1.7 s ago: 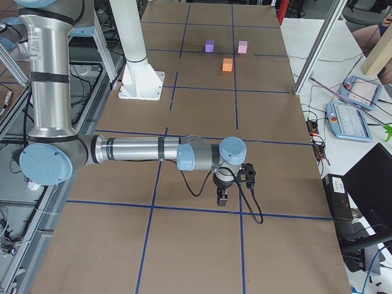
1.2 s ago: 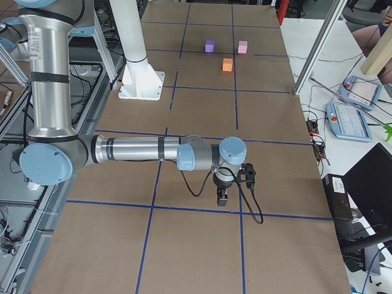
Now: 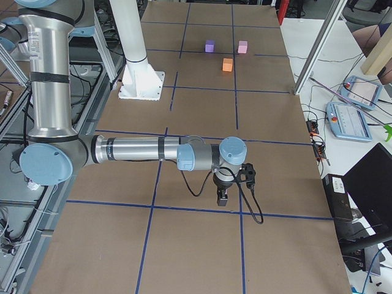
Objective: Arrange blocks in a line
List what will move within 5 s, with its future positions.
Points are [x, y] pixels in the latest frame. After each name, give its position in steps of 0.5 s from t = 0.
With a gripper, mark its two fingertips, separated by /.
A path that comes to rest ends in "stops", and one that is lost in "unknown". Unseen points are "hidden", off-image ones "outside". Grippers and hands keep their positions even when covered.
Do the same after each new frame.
orange block: [227, 65] [227, 65] [227, 65] [227, 65] [227, 65] [227, 65] [227, 65] [227, 65] [227, 65] [227, 63] [229, 51]
robot's left gripper: [226, 3]/[224, 7] [229, 23]/[228, 27] [228, 43]/[225, 48] [226, 51]/[224, 57] [222, 56]/[221, 63] [223, 58]/[222, 65] [223, 59]/[222, 66] [224, 61]/[223, 68] [225, 63]/[224, 69] [225, 65]/[224, 69] [230, 53]/[229, 56]

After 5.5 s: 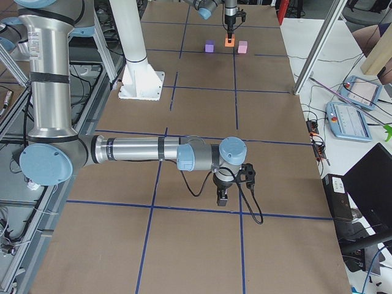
robot's left gripper: [226, 40]/[226, 44] [224, 38]/[224, 41] [224, 40]/[224, 43] [224, 43]/[224, 46] [224, 44]/[224, 48] [224, 45]/[224, 49] [224, 46]/[224, 49] [224, 46]/[224, 50] [223, 45]/[224, 50] [224, 43]/[224, 49] [228, 27]/[229, 31]

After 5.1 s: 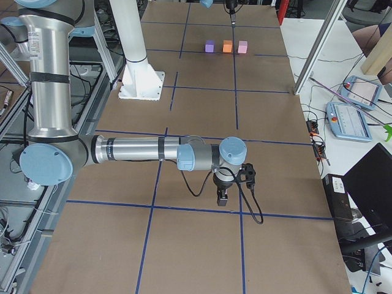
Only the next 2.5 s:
robot's left gripper: [229, 25]/[230, 30] [233, 16]/[232, 21] outside/[233, 3] outside outside outside

